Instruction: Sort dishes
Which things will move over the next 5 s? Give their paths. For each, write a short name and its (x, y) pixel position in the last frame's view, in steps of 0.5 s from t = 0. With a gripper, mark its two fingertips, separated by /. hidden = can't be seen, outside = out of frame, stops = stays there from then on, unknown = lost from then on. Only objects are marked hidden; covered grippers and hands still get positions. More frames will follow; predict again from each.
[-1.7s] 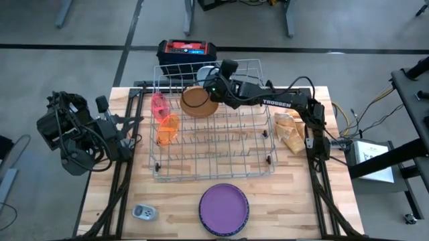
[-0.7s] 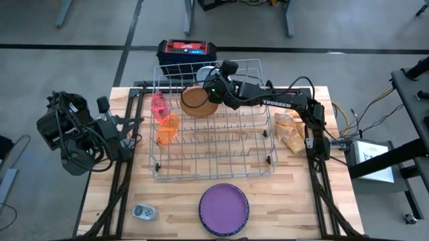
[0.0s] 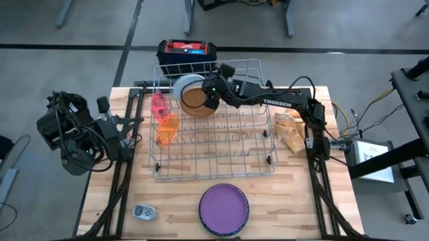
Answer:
light blue plate: (190, 90) (181, 90) (177, 90) stops
robot's left gripper: (145, 119)/(145, 119) (145, 120)/(145, 120) (146, 124)/(146, 124) (158, 148)/(158, 148) (166, 172)/(166, 172) (174, 184)/(174, 184) (182, 189)/(182, 189) (183, 206)/(183, 206) (177, 223)/(177, 223) stops
robot's right gripper: (209, 87)/(214, 75) (209, 87)/(214, 75) (214, 84)/(221, 72) (225, 108)/(231, 97) (232, 153)/(236, 141) (242, 190)/(244, 178) (243, 199)/(248, 189) (244, 204)/(249, 196) (241, 202)/(246, 195) (236, 200)/(241, 192) (236, 193)/(237, 191)

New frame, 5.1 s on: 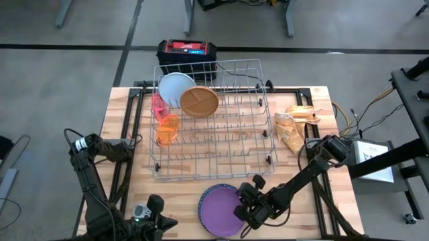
robot's left gripper: (177, 223)/(177, 223) (172, 233)/(172, 233) (182, 229)/(182, 229) (193, 226)/(193, 226) (194, 224)/(194, 224) (197, 223)/(197, 223) (201, 219)/(201, 219) (202, 215)/(202, 215) stops
robot's right gripper: (236, 192)/(236, 191) (236, 196)/(237, 195) (237, 202)/(240, 199) (239, 205)/(244, 198) (240, 208)/(246, 200) (239, 206)/(244, 198) (237, 202)/(243, 195) (235, 197)/(240, 191) (236, 192)/(238, 189) (237, 191)/(237, 190) (239, 193)/(239, 193)

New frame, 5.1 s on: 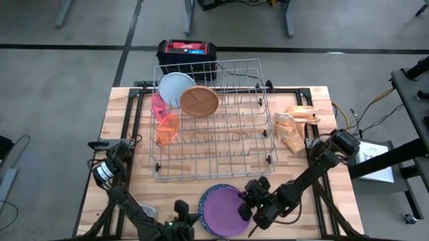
purple plate: (227, 212) (229, 212) (247, 141) (257, 81) (233, 70) (225, 78) (221, 83) (222, 85) (224, 88) (228, 88) (230, 87)
robot's left gripper: (200, 215)/(200, 215) (193, 216)/(193, 216) (184, 205)/(184, 205) (180, 183)/(180, 183) (176, 173)/(176, 173) (174, 171)/(174, 171) stops
robot's right gripper: (239, 194)/(239, 194) (240, 190)/(240, 190) (263, 133)/(263, 132) (280, 73)/(280, 72) (247, 59)/(247, 59) (236, 68)/(236, 67) (230, 73)/(230, 73) (229, 76)/(229, 75) (229, 79)/(230, 78) (231, 78)/(234, 72) (239, 76)/(244, 69)

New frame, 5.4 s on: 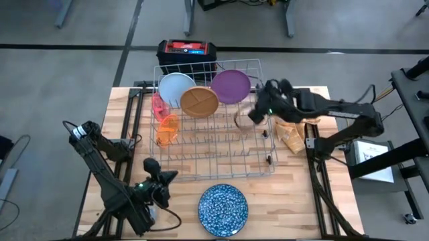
robot's left gripper: (177, 170)/(177, 170) (183, 207)/(183, 207) (186, 224)/(186, 224) (192, 226)/(192, 226) (198, 224)/(198, 224) (202, 220)/(202, 220) (205, 220)/(205, 220) (205, 221)/(205, 221) (205, 220)/(205, 220) stops
robot's right gripper: (255, 95)/(261, 89) (254, 151)/(258, 145) (256, 198)/(259, 191) (251, 211)/(255, 205) (243, 213)/(249, 207) (240, 208)/(245, 203) (242, 199)/(243, 198) (244, 200)/(244, 200) (245, 203)/(245, 203) stops

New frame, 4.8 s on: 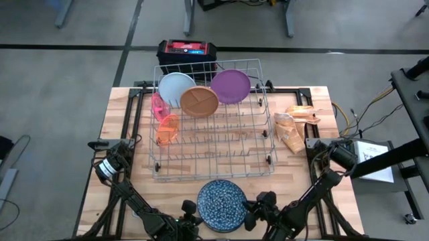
blue speckled plate: (222, 206) (222, 206) (222, 206) (221, 206) (221, 206) (220, 206) (228, 166) (239, 116) (239, 109) (225, 109) (211, 123)
robot's left gripper: (205, 217)/(205, 217) (205, 217)/(205, 217) (206, 217)/(206, 217) (205, 219)/(205, 219) (204, 220)/(204, 220) (200, 222)/(200, 222) (182, 216)/(182, 216) (175, 206)/(175, 206) (174, 204)/(174, 204) (177, 202)/(177, 202) (178, 201)/(178, 201)
robot's right gripper: (243, 203)/(243, 203) (239, 207)/(243, 204) (236, 206)/(239, 203) (239, 207)/(240, 207) (239, 204)/(239, 204) (237, 204)/(237, 204) (245, 177)/(245, 177) (256, 117)/(256, 117) (254, 105)/(254, 105) (239, 101)/(239, 101) (222, 109)/(222, 109)

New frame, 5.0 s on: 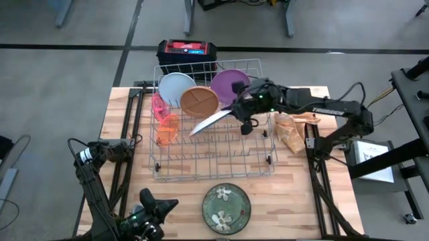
blue speckled plate: (211, 123) (207, 129) (204, 135) (204, 135) (203, 135) (202, 139) (202, 144) stops
robot's left gripper: (178, 201)/(178, 201) (178, 201)/(178, 201) (178, 201)/(178, 201) (178, 201)/(178, 201) (178, 201)/(178, 201) (178, 201)/(178, 201) (178, 201)/(178, 201) (178, 201)/(178, 201) (181, 196)/(181, 196) (184, 227)/(184, 227) (189, 235)/(189, 235)
robot's right gripper: (222, 109)/(222, 109) (216, 117)/(216, 117) (213, 122)/(213, 122) (213, 122)/(212, 117) (211, 117)/(210, 111) (212, 112)/(211, 106) (218, 111)/(217, 105) (229, 126)/(227, 120) (242, 136)/(242, 132) (262, 172)/(262, 169) (259, 197)/(263, 191)

